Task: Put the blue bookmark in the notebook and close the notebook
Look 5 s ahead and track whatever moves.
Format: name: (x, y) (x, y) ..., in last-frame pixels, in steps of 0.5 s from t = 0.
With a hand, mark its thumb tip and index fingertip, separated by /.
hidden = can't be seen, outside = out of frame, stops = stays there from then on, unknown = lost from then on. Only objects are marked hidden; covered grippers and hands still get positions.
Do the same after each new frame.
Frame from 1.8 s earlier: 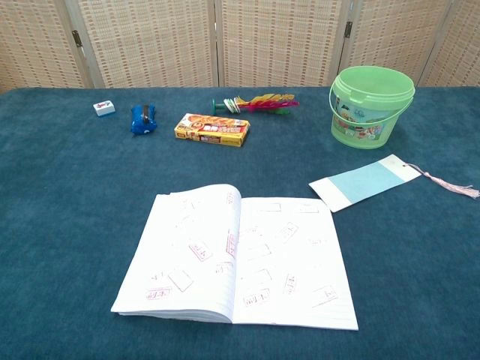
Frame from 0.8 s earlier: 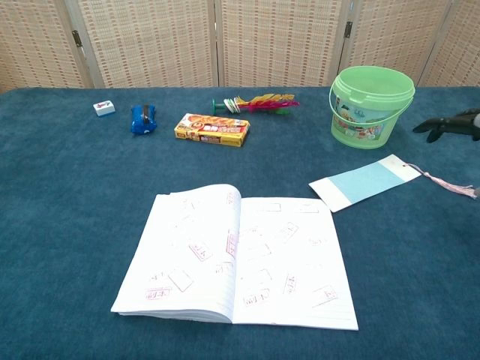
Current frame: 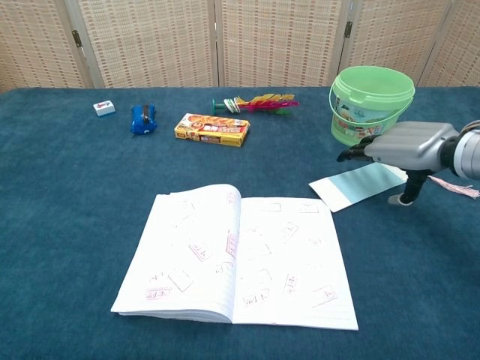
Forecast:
blue and white bookmark with pink tassel: (366, 182) (366, 182) (366, 182) (366, 182) (366, 181) (366, 179) (358, 165) (328, 166) (305, 195) (295, 193) (268, 213)
right robot hand: (389, 200)/(337, 160) (381, 198)/(336, 166) (377, 198)/(338, 170) (377, 197)/(340, 172) (376, 196)/(343, 172) (377, 192)/(347, 170) (370, 178)/(341, 155) (343, 179)/(306, 157) (327, 205)/(279, 186) (316, 200)/(268, 188) (291, 212)/(240, 208)

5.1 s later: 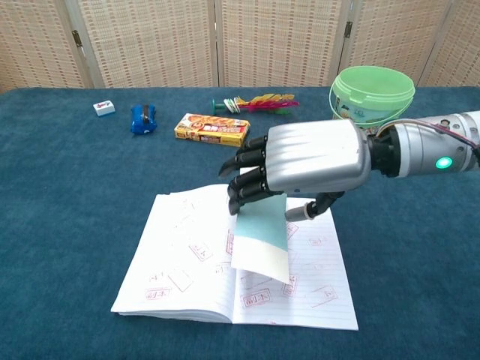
blue and white bookmark with pink tassel: (262, 220) (273, 250) (270, 252) (268, 254) (267, 255) (260, 254) stops
right robot hand: (286, 216)/(233, 214) (295, 244)/(243, 247) (291, 246)/(240, 250) (288, 248)/(238, 253) (287, 251)/(236, 255) (284, 250)/(220, 250) (285, 249)/(211, 245) (274, 227)/(219, 228) (279, 219)/(248, 231) (284, 224)/(263, 240) (283, 231)/(262, 246)

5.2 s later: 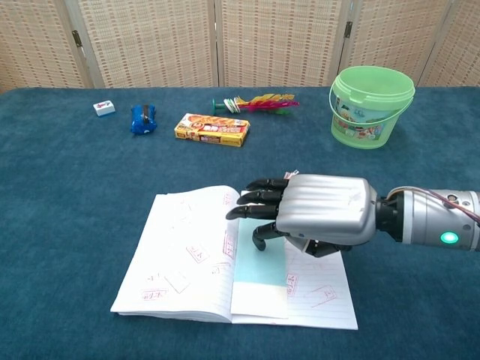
right robot hand: (283, 234)/(262, 249) (283, 243)/(260, 257) (281, 250)/(257, 264) (280, 258)/(255, 272) (276, 251)/(251, 265) (289, 198)/(240, 194) (281, 189)/(239, 184) (282, 195)/(239, 192) (282, 188)/(241, 181) (307, 173)/(258, 147) (362, 155)/(308, 109)

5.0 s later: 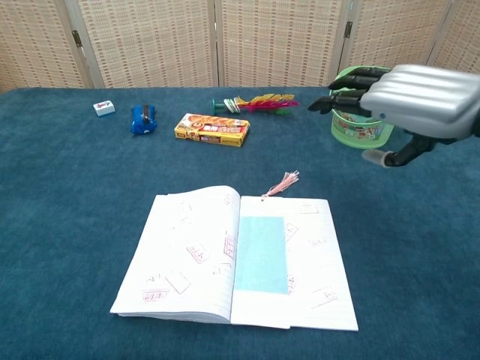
blue and white bookmark with pink tassel: (261, 259) (261, 259) (261, 259) (261, 259) (261, 259) (261, 259) (262, 259) (266, 257) (271, 254) (271, 254) (233, 261)
white and yellow notebook: (236, 259) (236, 259) (236, 259) (236, 259) (236, 259) (236, 259) (237, 259) (241, 257) (246, 250) (250, 250) (220, 252)
right robot hand: (362, 155)/(308, 109) (439, 135)/(386, 77) (478, 129)/(438, 67) (478, 135)/(448, 72) (478, 142)/(455, 79) (478, 144)/(456, 81) (478, 146)/(460, 83) (478, 146)/(464, 82) (478, 146)/(467, 82) (478, 147)/(466, 84) (478, 145)/(461, 82)
left robot hand: outside outside (36, 256)/(104, 162) (78, 287)/(154, 210) (99, 306)/(172, 237) (109, 314)/(180, 247) (120, 314)/(189, 246) (127, 312)/(189, 249) (137, 295)/(183, 251) (144, 266)/(166, 255) (121, 238)/(133, 237)

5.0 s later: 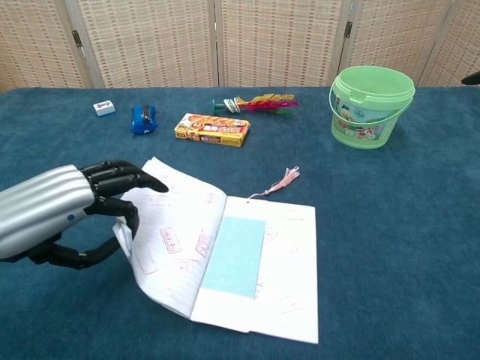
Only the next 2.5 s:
blue and white bookmark with pink tassel: (233, 261) (215, 263) stops
white and yellow notebook: (220, 252) (207, 253) (222, 254) (239, 254) (244, 269) (244, 269)
left robot hand: (121, 238)/(133, 237) (115, 237)/(129, 232) (165, 239)/(193, 242) (182, 263)/(253, 184) (205, 256)/(273, 166) (96, 195)/(135, 104)

